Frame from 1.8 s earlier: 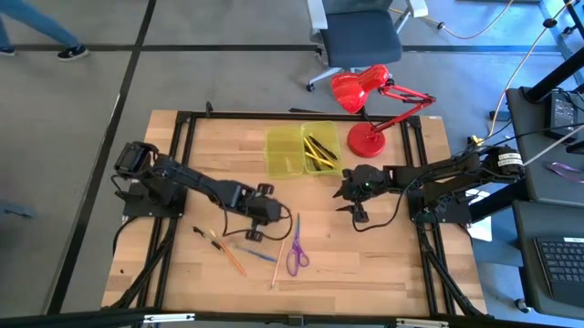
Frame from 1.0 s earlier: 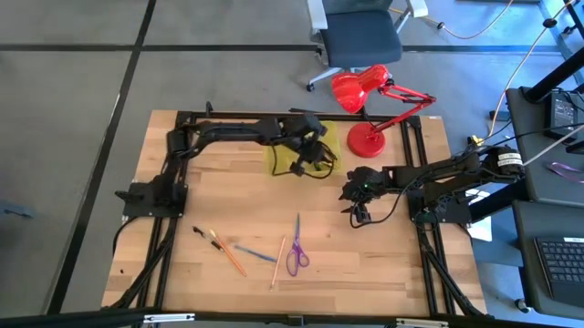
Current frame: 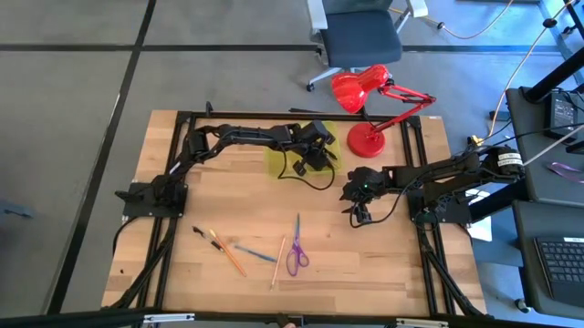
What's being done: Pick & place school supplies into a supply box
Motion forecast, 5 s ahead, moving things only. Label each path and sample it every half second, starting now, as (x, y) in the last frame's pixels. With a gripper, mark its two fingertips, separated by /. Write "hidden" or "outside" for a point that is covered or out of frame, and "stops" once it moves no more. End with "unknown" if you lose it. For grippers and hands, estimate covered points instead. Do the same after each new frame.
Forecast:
robot's left gripper: (327, 160)/(326, 162) (330, 158)/(327, 162) (318, 148)/(315, 155) (281, 184)/(276, 191) (269, 180)/(268, 187) (268, 182)/(267, 189) (267, 184)/(266, 191) stops
robot's right gripper: (342, 212)/(340, 201) (342, 212)/(340, 201) (339, 212)/(340, 201) (334, 214)/(337, 204) (314, 237)/(318, 225) (293, 258)/(301, 247) (290, 267)/(301, 259) (294, 266)/(305, 259) (292, 267)/(303, 259) (303, 257)/(311, 252) (308, 256)/(311, 253)

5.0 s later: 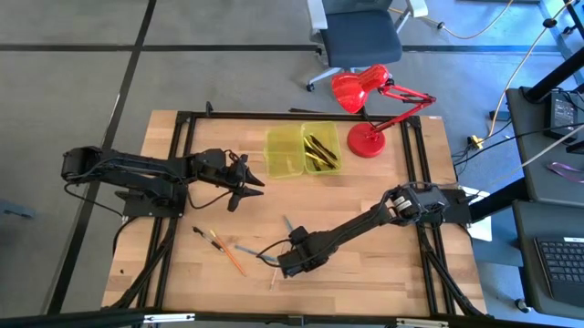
purple scissors: (300, 246) (303, 247) (308, 220) (320, 178) hidden hidden hidden hidden hidden (323, 153) (323, 153)
robot's left gripper: (265, 186)/(264, 193) (265, 186)/(264, 193) (264, 188)/(263, 194) (262, 189)/(261, 196) (262, 189)/(261, 196) (262, 189)/(261, 196) (261, 190)/(261, 195) (261, 190)/(261, 195) (262, 192)/(262, 198) (265, 189)/(264, 198) (265, 197)/(263, 207)
robot's right gripper: (308, 256)/(311, 253) (311, 257)/(315, 254) (318, 231)/(321, 228) (330, 188)/(334, 185) (327, 161)/(330, 159) (325, 159)/(328, 157) (327, 160)/(330, 158) (325, 161)/(331, 157) (317, 181)/(320, 174) (326, 205)/(326, 198) (325, 203)/(325, 195)

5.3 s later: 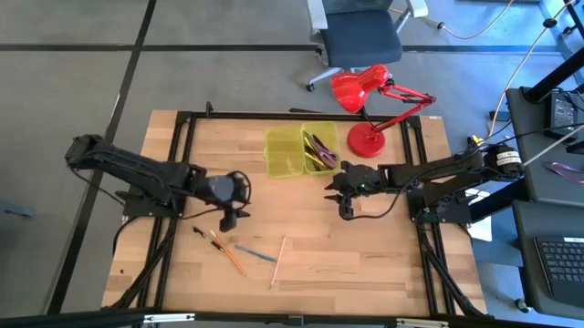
black pen with clear band: (208, 239) hidden hidden hidden hidden hidden hidden (300, 219) stops
orange pencil: (228, 252) (228, 252) (228, 252) (235, 242) (238, 239) stops
robot's left gripper: (250, 204)/(250, 215) (213, 228)/(212, 239) (207, 233)/(206, 242) (206, 241)/(206, 246) (210, 247)/(210, 249) (276, 225)/(276, 227) (301, 216)/(301, 219) (302, 217)/(302, 220) (302, 216)/(302, 219) (302, 213)/(302, 216) (303, 210)/(303, 213)
robot's right gripper: (324, 198)/(325, 190) (324, 195)/(325, 188) (324, 195)/(325, 188) (325, 196)/(326, 188) (326, 197)/(327, 189) (321, 219)/(317, 211) (317, 222)/(313, 213) (310, 219)/(306, 210) (302, 223)/(298, 214) stops

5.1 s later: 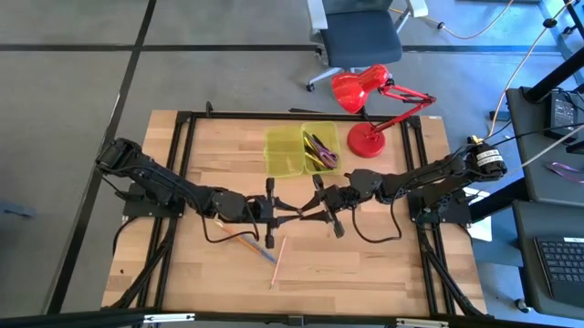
black pen with clear band: (300, 214) (301, 216) (311, 181) (320, 151) hidden hidden hidden (331, 140) stops
robot's left gripper: (303, 209)/(303, 213) (303, 212)/(303, 217) (284, 188)/(288, 201) (277, 206)/(280, 219) (279, 214)/(280, 227) (276, 216)/(278, 228) (271, 215)/(274, 225) (270, 215)/(273, 225) (250, 235)/(251, 244) (258, 232)/(258, 242) (270, 244)/(267, 254)
robot's right gripper: (300, 222)/(298, 216) (300, 220)/(299, 218) (304, 204)/(304, 201) (321, 155)/(322, 154) (325, 157)/(326, 155) (325, 156)/(328, 154) (323, 151)/(326, 148) (324, 151)/(326, 148) (326, 154)/(329, 152) stops

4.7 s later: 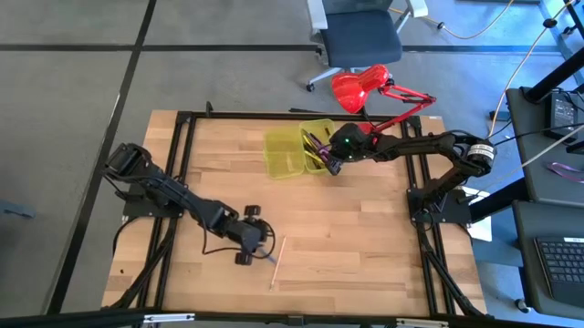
blue pen: (259, 249) hidden hidden hidden (282, 214) (287, 207) (287, 210) (292, 213) (290, 212) stops
robot's left gripper: (265, 234)/(263, 245) (276, 251)/(272, 261) (272, 255)/(270, 262) (273, 255)/(272, 256) (283, 229)/(283, 230) (290, 202)/(290, 203) (289, 209)/(289, 210) (294, 212)/(294, 213) stops
robot's right gripper: (326, 156)/(329, 153) (328, 157)/(330, 154) (329, 158)/(331, 155) (327, 156)/(329, 153) (311, 170)/(312, 166) (298, 195)/(296, 190) (298, 212)/(293, 202) (296, 220)/(290, 204) (294, 218)/(289, 201) (285, 219)/(281, 208) (284, 215)/(283, 214)

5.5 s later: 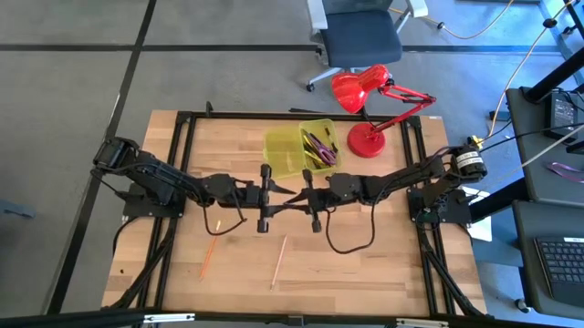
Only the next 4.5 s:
blue pen: (287, 205) (302, 182) (309, 167) (313, 157) (316, 148) stops
robot's left gripper: (297, 194)/(296, 204) (283, 183)/(286, 196) (279, 200)/(279, 212) (278, 202)/(279, 213) (275, 206)/(276, 217) (266, 209)/(268, 219) (235, 218)/(241, 225) (216, 221)/(224, 226) (213, 223)/(222, 228) (216, 226)/(220, 228)
robot's right gripper: (284, 207)/(283, 205) (298, 194)/(297, 193) (317, 157)/(317, 156) (320, 153)/(321, 151) (319, 154)/(320, 152) (318, 153)/(322, 149) stops

